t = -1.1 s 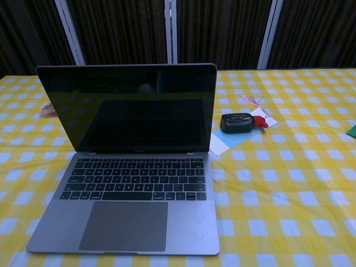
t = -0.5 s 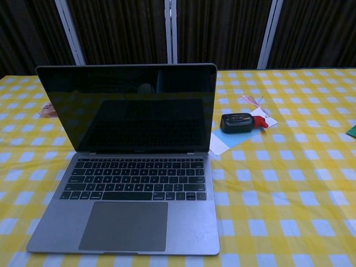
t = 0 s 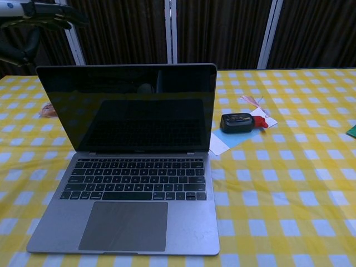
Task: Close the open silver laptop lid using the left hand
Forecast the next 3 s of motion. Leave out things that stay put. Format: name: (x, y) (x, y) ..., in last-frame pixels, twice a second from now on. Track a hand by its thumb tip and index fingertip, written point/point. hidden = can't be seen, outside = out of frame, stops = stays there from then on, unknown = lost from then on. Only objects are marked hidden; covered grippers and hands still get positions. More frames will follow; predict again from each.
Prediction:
silver laptop: (130, 160) (130, 160) (129, 164) (128, 181) (127, 204) stops
left robot hand: (37, 29)/(87, 22) (81, 50)/(125, 43) (68, 60)/(115, 73) (55, 85)/(107, 102) (47, 162)/(93, 186) (57, 205)/(95, 229) (63, 214)/(98, 236)

